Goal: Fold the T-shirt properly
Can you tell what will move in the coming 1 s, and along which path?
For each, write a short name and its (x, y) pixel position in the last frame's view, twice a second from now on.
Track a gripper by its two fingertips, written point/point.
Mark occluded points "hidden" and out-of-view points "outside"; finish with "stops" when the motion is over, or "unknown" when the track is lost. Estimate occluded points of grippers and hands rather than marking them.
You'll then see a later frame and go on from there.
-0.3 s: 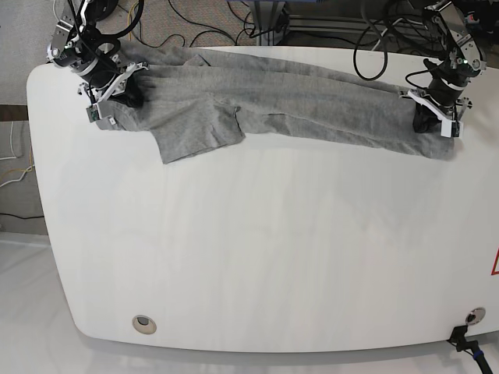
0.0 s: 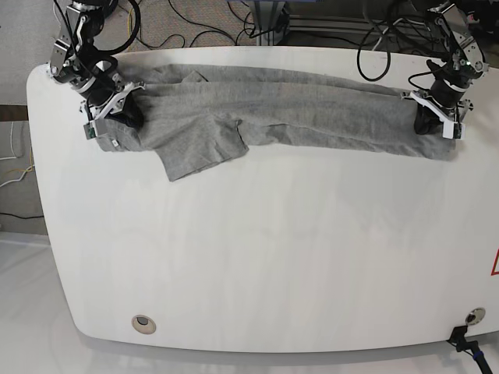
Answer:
gray T-shirt: (261, 115) (264, 138) (260, 136)
robot's left gripper: (420, 135)/(420, 135) (422, 147)/(422, 147) (428, 153)/(428, 153)
robot's right gripper: (133, 124)/(133, 124) (130, 144)/(130, 144) (133, 149)/(133, 149)

